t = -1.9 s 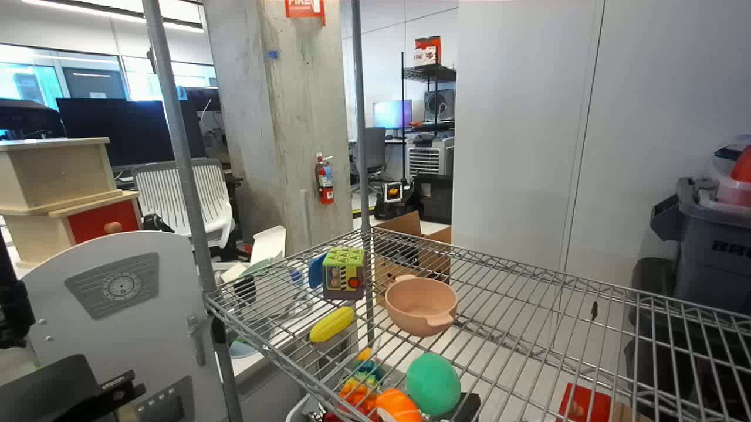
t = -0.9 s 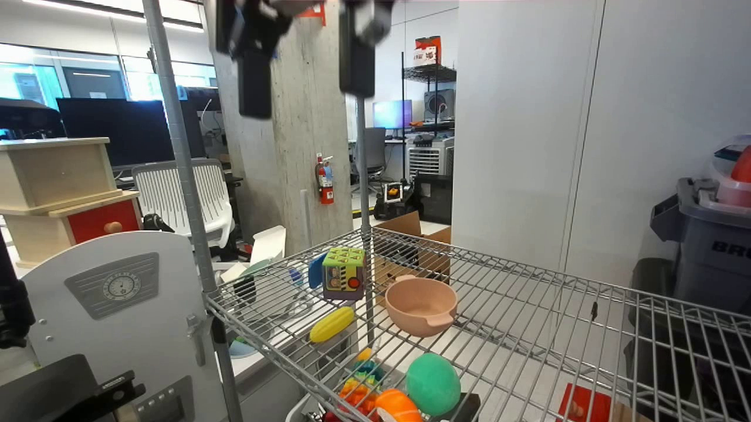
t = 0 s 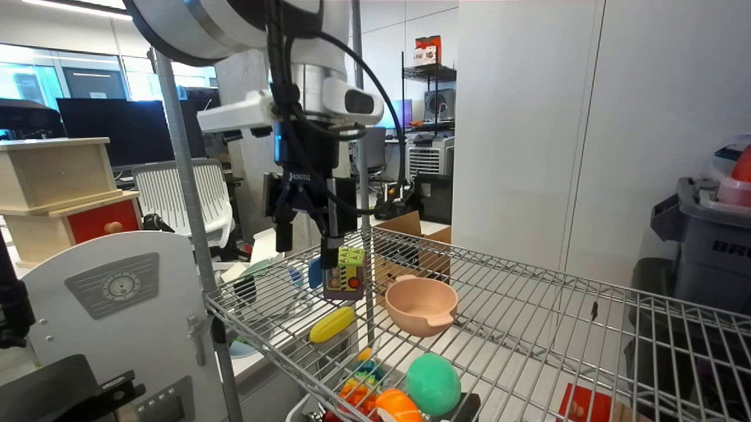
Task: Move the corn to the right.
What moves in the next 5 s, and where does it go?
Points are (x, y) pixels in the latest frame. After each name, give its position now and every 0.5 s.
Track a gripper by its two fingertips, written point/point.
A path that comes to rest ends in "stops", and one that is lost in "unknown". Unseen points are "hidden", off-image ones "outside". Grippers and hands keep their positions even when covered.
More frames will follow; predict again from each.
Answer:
gripper: (329, 266)/(287, 251) (355, 275)/(324, 261) (368, 324)/(339, 307) (362, 329)/(335, 312) (361, 328)/(339, 315) (361, 328)/(338, 314) (293, 355)/(272, 339) (291, 332)/(264, 313) (351, 291)/(321, 275) (348, 327)/(318, 308) (337, 323)/(309, 306)

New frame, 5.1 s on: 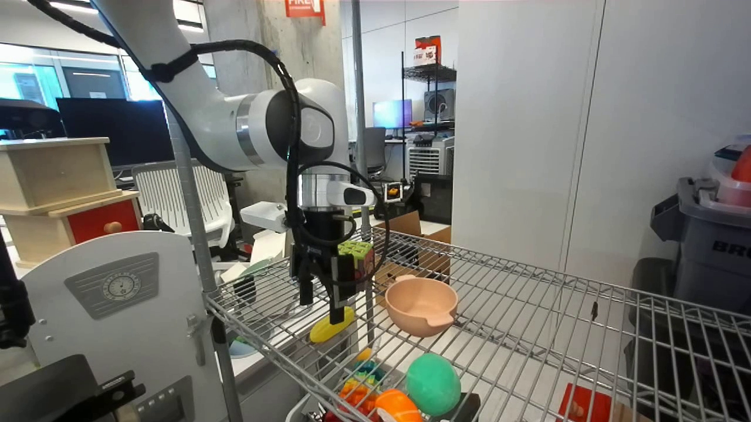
yellow toy corn: (332, 325) (332, 325) (333, 324) (336, 318) (345, 271) (409, 189) (485, 166) (552, 184) (554, 246) (566, 304) (558, 351)
gripper: (337, 320)/(309, 304) (350, 325)/(322, 310) (351, 333)/(333, 323) (347, 326)/(337, 321) (354, 289)/(343, 284) (416, 194)/(404, 191) (517, 144)/(503, 140) (565, 198)/(553, 190) (558, 261)/(551, 252) (574, 320)/(570, 310) (572, 361)/(570, 350)

